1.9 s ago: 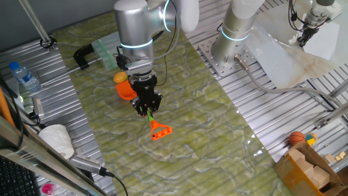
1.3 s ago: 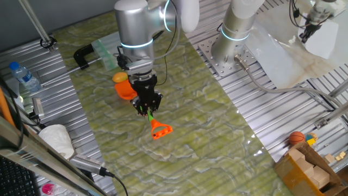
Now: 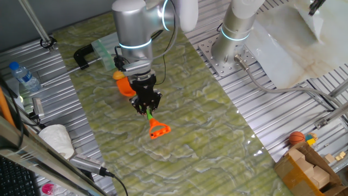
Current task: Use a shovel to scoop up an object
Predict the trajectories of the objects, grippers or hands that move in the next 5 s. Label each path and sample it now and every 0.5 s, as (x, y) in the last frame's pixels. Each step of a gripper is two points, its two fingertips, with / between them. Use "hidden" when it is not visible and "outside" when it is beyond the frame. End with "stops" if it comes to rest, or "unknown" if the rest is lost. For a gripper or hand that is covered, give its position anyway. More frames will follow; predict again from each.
orange and green toy shovel: (142, 107) (143, 107) (143, 107) (142, 106) (139, 104) (139, 103) (137, 101) (136, 100) (135, 99) (134, 102) (135, 103)
white paper sheet: (310, 15) (313, 12) (315, 9) (317, 6) (318, 3) (316, 3) (319, 2) (319, 1) (320, 1) (314, 3) (310, 6)
gripper: (151, 117)/(148, 118) (151, 117)/(147, 118) (150, 118)/(147, 119) (151, 116)/(148, 118) (148, 114)/(145, 116) (148, 112)/(145, 114) (146, 110)/(143, 112) (145, 109)/(142, 110) (145, 109)/(141, 110) (144, 111)/(140, 112) (143, 113)/(140, 115)

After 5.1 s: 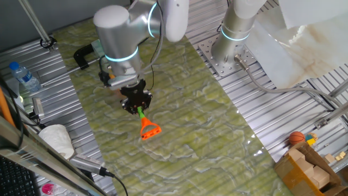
orange and green toy shovel: (135, 103) (139, 102) (142, 100) (145, 98) (151, 99) (157, 100) (163, 101) (165, 101) stops
yellow toy mango: (115, 76) hidden hidden hidden (162, 70) (169, 72) (179, 75) (183, 77) (185, 78) (186, 78) (188, 79)
white paper sheet: (310, 7) (312, 8) (315, 9) (317, 10) (320, 13) (325, 18) (328, 24) (324, 42) (323, 46) stops
gripper: (143, 114)/(140, 116) (143, 115)/(140, 116) (144, 116)/(140, 117) (145, 116)/(142, 116) (147, 117)/(143, 116) (149, 117)/(146, 115) (150, 116)/(148, 114) (151, 116)/(148, 113) (151, 116)/(148, 113) stops

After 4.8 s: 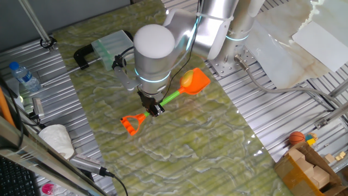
yellow toy mango: (187, 78) (188, 80) (190, 81) (192, 81) (192, 82) (194, 85) (193, 85) (193, 85) (194, 86) stops

